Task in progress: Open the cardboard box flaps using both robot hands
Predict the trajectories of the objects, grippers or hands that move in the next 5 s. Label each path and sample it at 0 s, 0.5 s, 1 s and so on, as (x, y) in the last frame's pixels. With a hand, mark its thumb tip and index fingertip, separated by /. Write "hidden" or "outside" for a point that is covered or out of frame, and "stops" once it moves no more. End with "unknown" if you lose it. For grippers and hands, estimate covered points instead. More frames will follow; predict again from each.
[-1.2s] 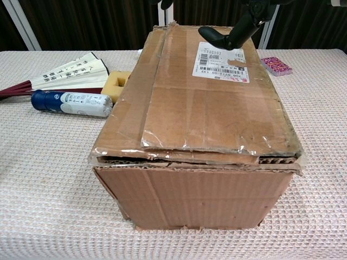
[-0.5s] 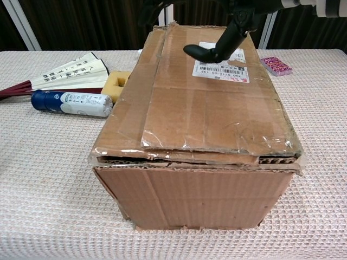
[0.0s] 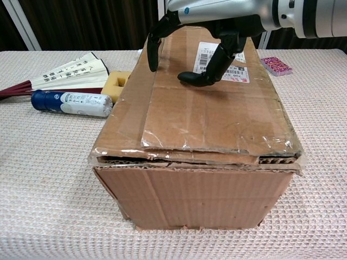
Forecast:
brown cardboard box: (197, 129) (203, 134) (211, 140) (209, 136) (207, 138) stops
left robot hand: outside outside outside outside outside outside outside (87, 53)/(177, 26) (212, 93)/(254, 60) (285, 127)/(290, 94) (274, 146)/(273, 117)
right robot hand: (180, 76)/(153, 70) (176, 70)/(158, 68) (180, 49)/(173, 54) outside outside outside outside outside outside outside outside

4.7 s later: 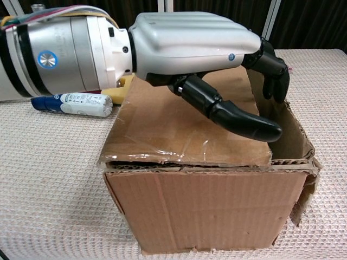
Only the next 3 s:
brown cardboard box: (207, 140) (207, 140) (204, 140) (205, 140) (195, 132) stops
left robot hand: (279, 132)/(280, 101) (272, 155)/(268, 128) (278, 136)/(259, 96) outside outside outside outside

